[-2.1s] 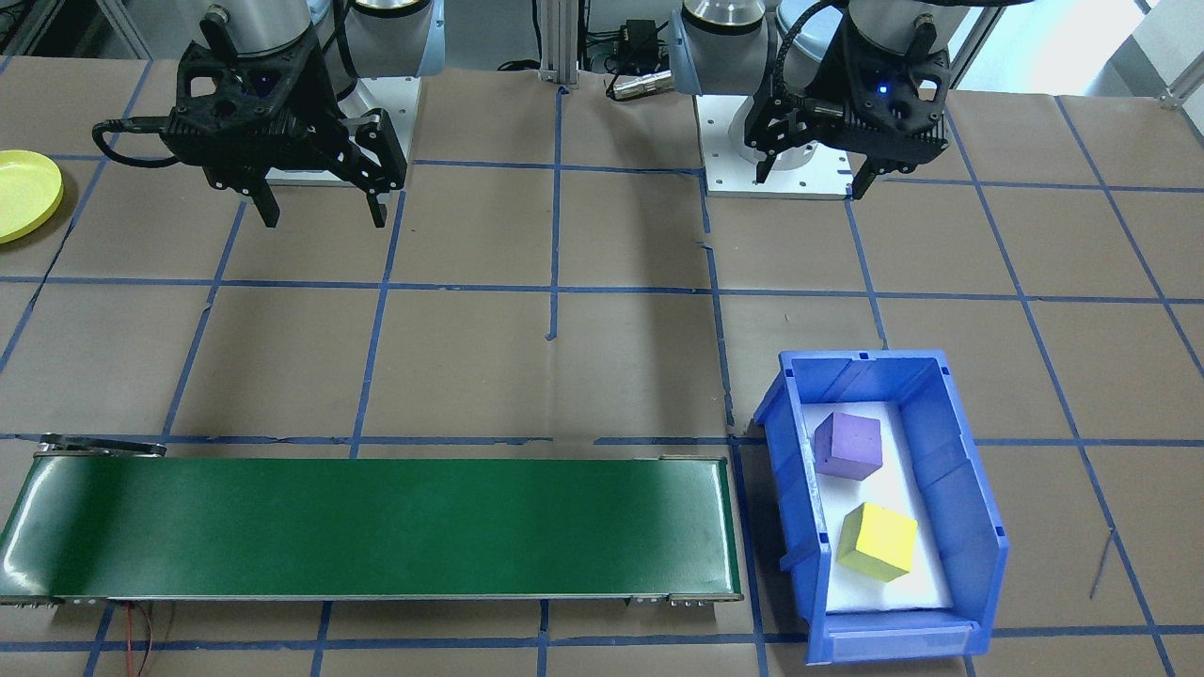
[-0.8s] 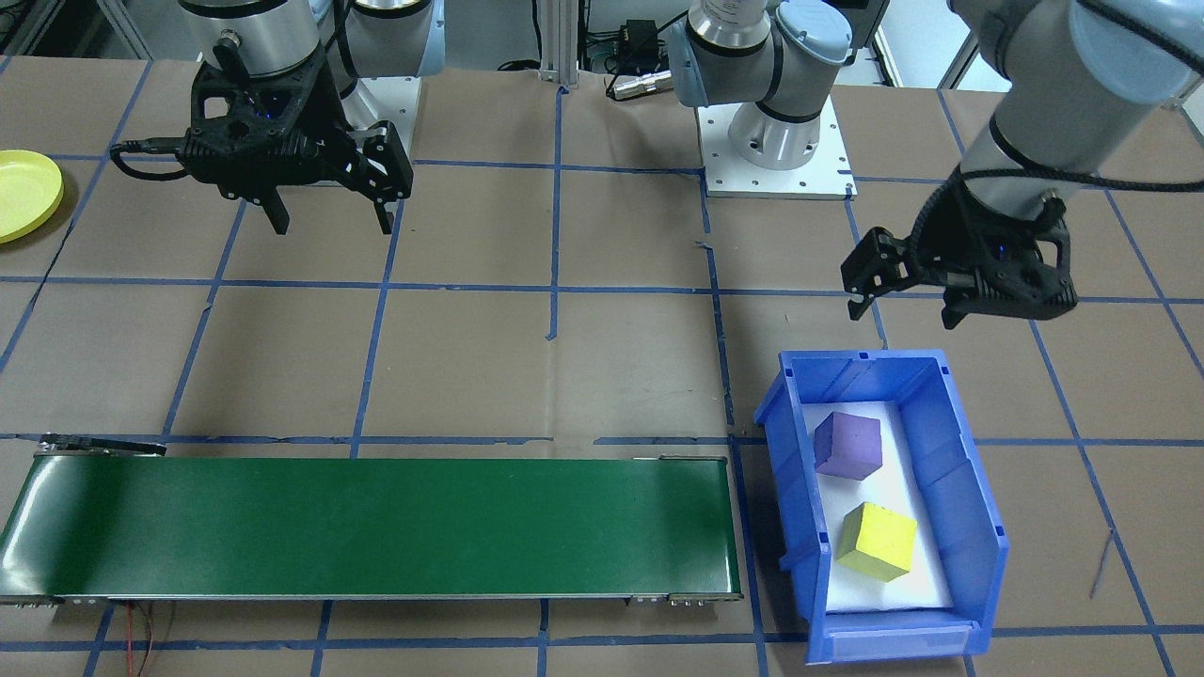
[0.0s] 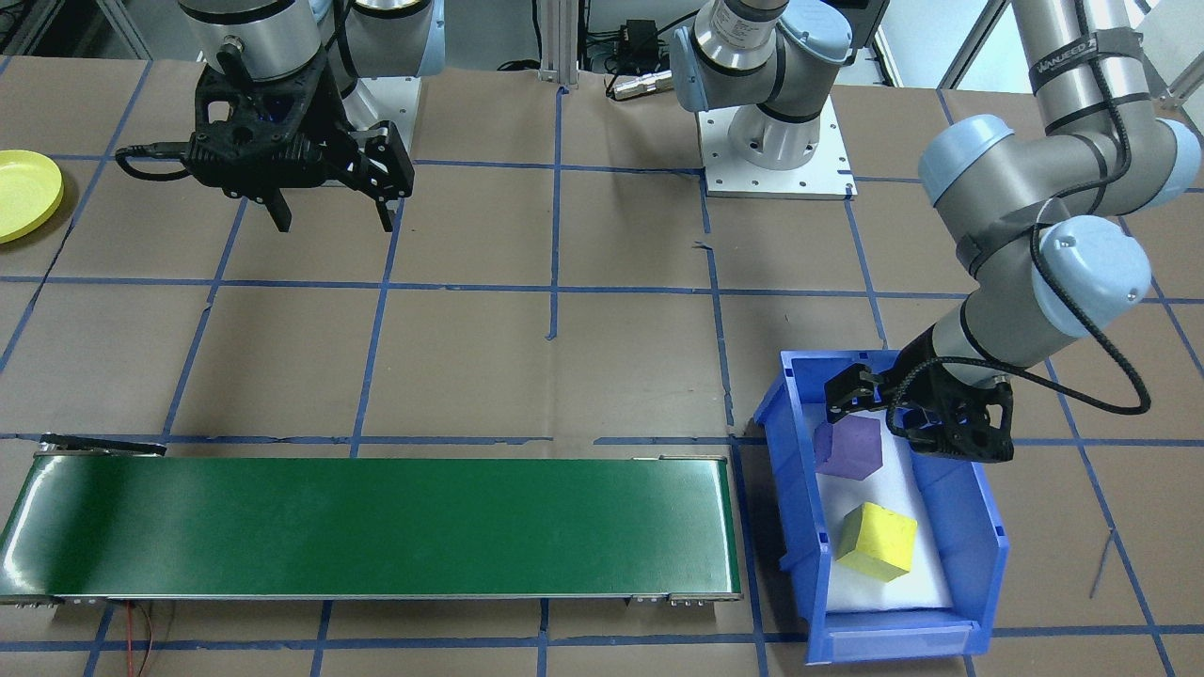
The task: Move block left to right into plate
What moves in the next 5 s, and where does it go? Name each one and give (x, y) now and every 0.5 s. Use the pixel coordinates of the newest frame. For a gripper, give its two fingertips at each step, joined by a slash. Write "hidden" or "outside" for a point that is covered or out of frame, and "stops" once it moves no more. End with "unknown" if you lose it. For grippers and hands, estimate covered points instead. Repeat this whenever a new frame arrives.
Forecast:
purple cube: (848, 444) (848, 445) (847, 444) (820, 424) (792, 404) (731, 427) (645, 484) (597, 503) (569, 502) (540, 503) (510, 504)
robot's left gripper: (905, 426)/(833, 417) (878, 436)/(812, 428) (846, 443)/(828, 441) (879, 441)/(860, 439) (841, 390)/(817, 384) (713, 444)/(691, 436) (667, 500)/(597, 466) (719, 483)/(639, 451) (910, 465)/(819, 448) (953, 509)/(870, 492) (921, 526)/(846, 507)

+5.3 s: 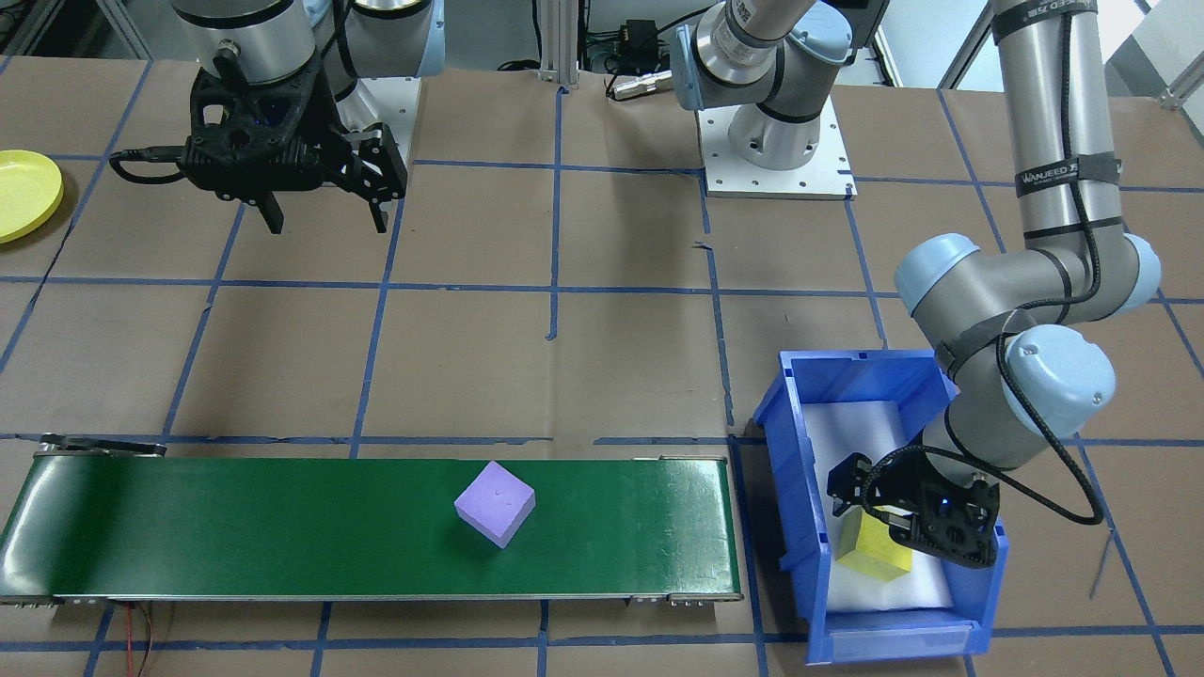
purple cube: (495, 504) (464, 504) (434, 504) (404, 504) (373, 504) (341, 504) (309, 504) (280, 504) (249, 503) (217, 502) (191, 503)
yellow cube: (877, 540) (858, 518) (839, 496) (764, 488) (673, 494) (639, 501) (605, 509) (576, 510) (545, 510) (514, 510) (484, 510)
robot's left gripper: (908, 535)/(841, 514) (895, 555)/(860, 542) (925, 525)/(881, 508) (760, 482)/(718, 463) (706, 514)/(634, 478) (703, 513)/(627, 479) (795, 395)/(709, 371) (863, 253)/(775, 237) (878, 209)/(788, 194) (873, 180)/(785, 172) (900, 176)/(811, 180)
robot's right gripper: (380, 225)/(284, 227) (380, 226)/(283, 227) (381, 224)/(284, 225) (380, 221)/(282, 225) (377, 224)/(280, 229) (326, 236)/(226, 239) (150, 266)/(45, 274) (41, 368)/outside (95, 473)/(30, 482) (128, 487)/(72, 488) (160, 495)/(105, 491)

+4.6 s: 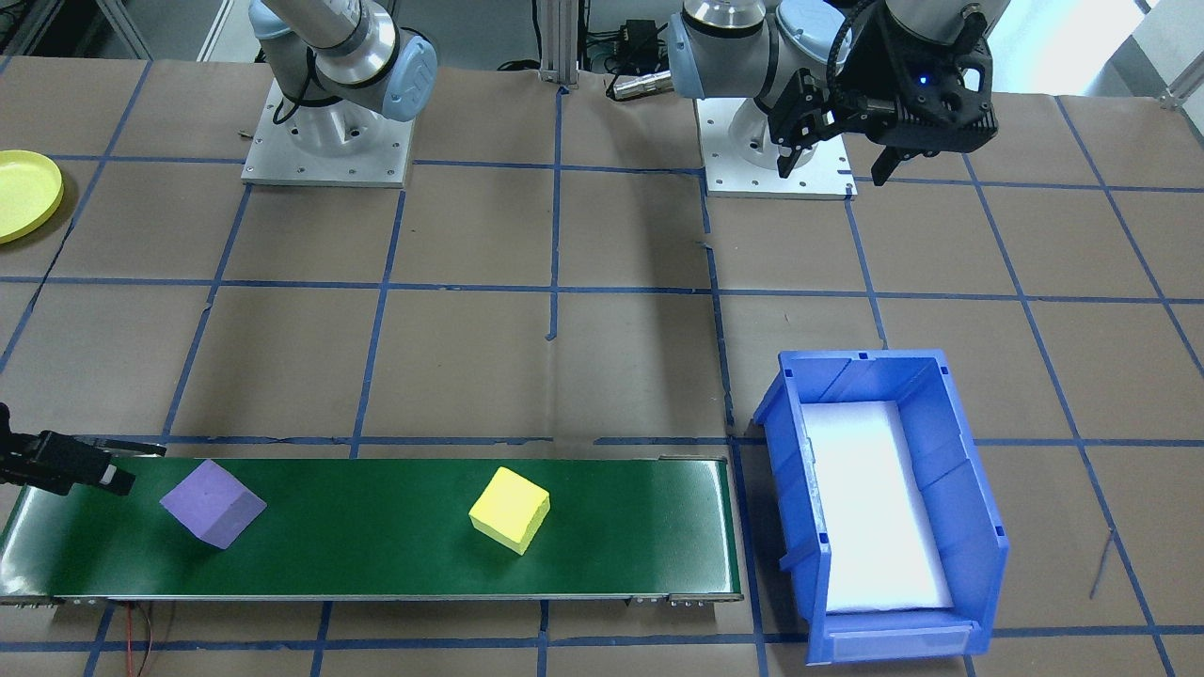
purple cube: (213, 502) (188, 504) (163, 505) (132, 504) (96, 502) (60, 499) hidden hidden hidden hidden hidden
yellow cube: (510, 510) (480, 510) (451, 510) (420, 510) (389, 510) (358, 510) (327, 510) (295, 510) (264, 510) (235, 510) (204, 510)
robot's left gripper: (877, 179)/(789, 173) (900, 176)/(811, 181) (889, 178)/(803, 184) (881, 190)/(796, 196) (872, 214)/(788, 219) (840, 220)/(755, 219) (837, 220)/(752, 218) (845, 219)/(759, 218) (857, 211)/(769, 212) stops
robot's right gripper: (131, 488)/(76, 488) (162, 497)/(107, 492) (177, 503)/(123, 499) (180, 516)/(128, 512) (174, 519)/(153, 517) (115, 514)/(90, 514) outside outside outside outside outside

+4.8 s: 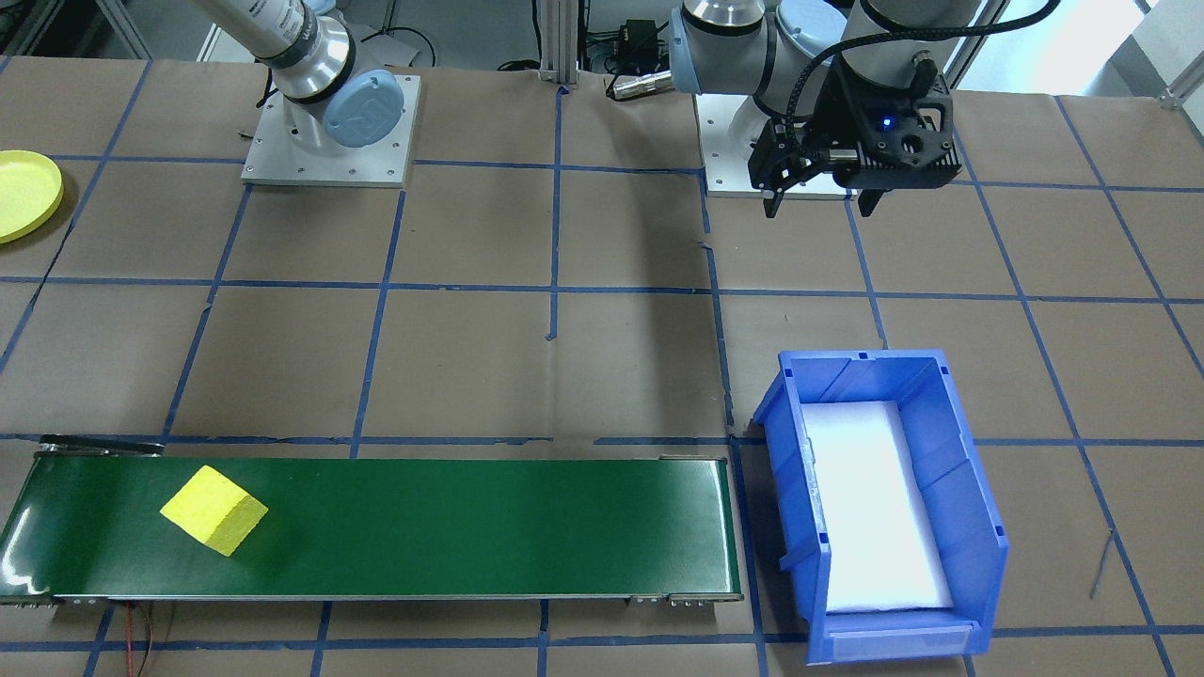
yellow cube: (214, 510) (183, 510) (152, 510) (121, 514) (90, 513) (60, 510) (50, 520) (40, 529) (19, 524) (0, 513) hidden
robot's right gripper: outside (56, 446)/outside (148, 517)/(85, 509) (157, 548)/(97, 534) (91, 542)/(25, 524) (73, 498)/(11, 478) (78, 512)/(19, 493) (72, 529)/(41, 519) (55, 530)/(36, 525) outside outside

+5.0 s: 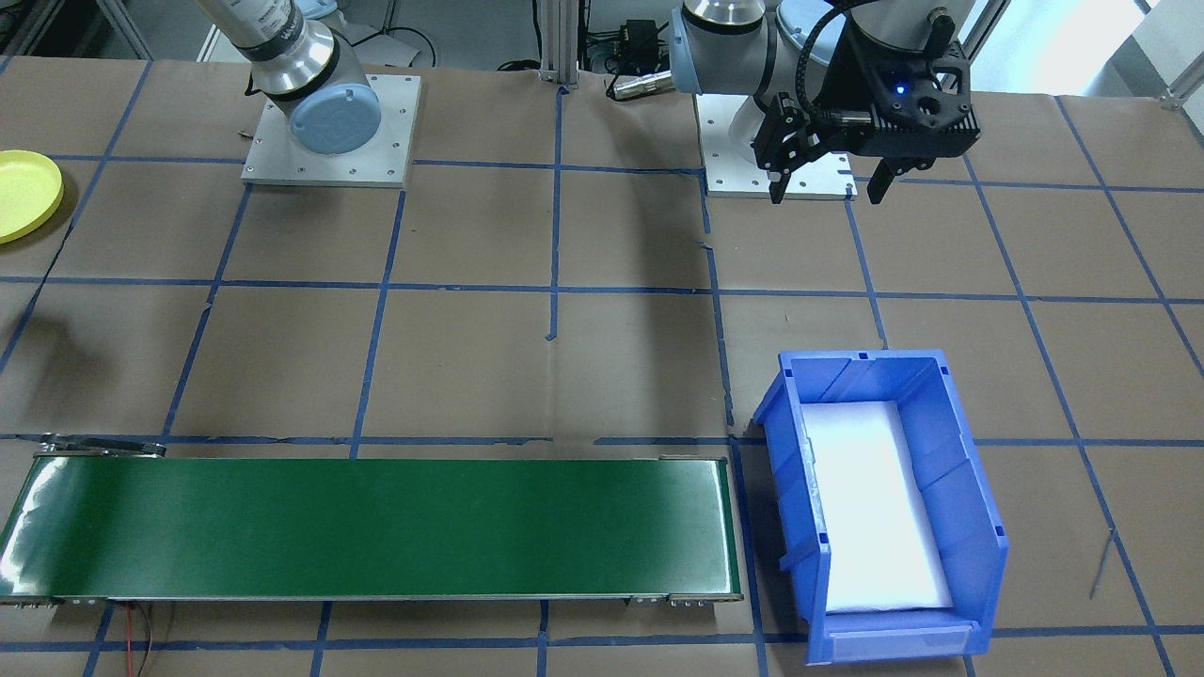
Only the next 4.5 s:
robot's left gripper: (870, 197)/(778, 197) (865, 175)/(775, 174) (869, 171)/(777, 171) (867, 174)/(776, 175) stops
robot's right gripper: outside (4, 185)/outside (15, 177)/outside outside outside outside (100, 218)/(5, 203) (283, 220)/(189, 201) (343, 238)/(248, 226) (357, 219)/(261, 214)

